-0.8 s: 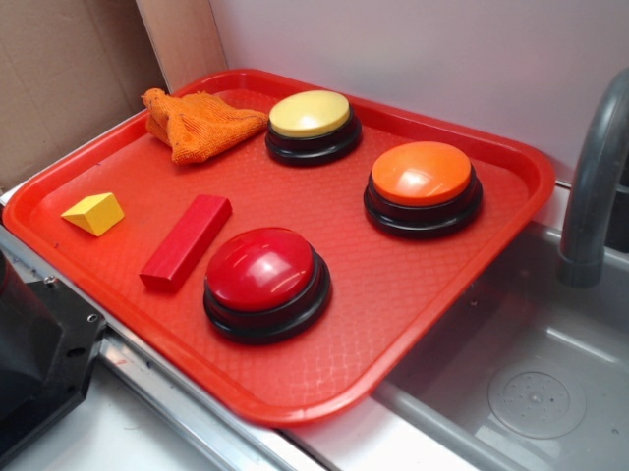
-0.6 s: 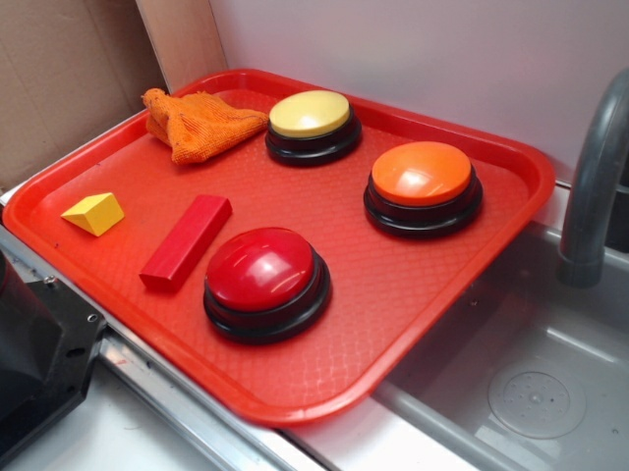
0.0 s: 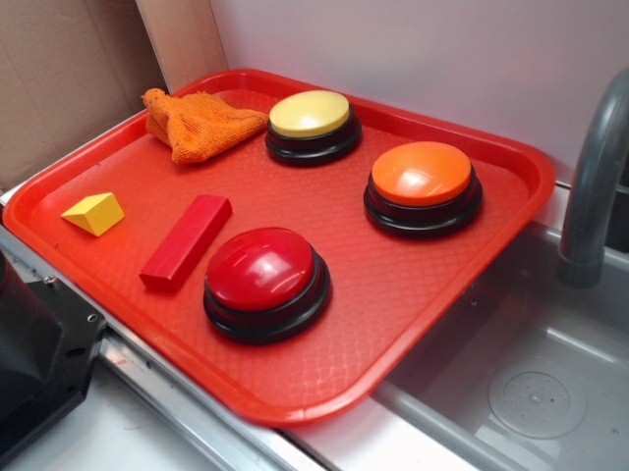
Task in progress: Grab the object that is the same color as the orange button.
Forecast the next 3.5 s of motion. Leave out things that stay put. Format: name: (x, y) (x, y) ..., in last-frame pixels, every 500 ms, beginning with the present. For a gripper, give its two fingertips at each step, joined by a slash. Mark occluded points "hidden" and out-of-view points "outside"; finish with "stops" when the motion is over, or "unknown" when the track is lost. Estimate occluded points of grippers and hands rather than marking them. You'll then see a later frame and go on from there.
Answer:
orange cloth: (200, 125) (200, 125) (200, 125) (200, 125) (200, 125) (200, 125) (193, 128) (158, 101)
robot's right gripper: outside (119, 19)/outside (121, 68)/(192, 34) (135, 112)/(200, 86) (157, 123)/(219, 101) (156, 138)/(217, 120) (189, 145)/(233, 132) (152, 90)/(179, 89)

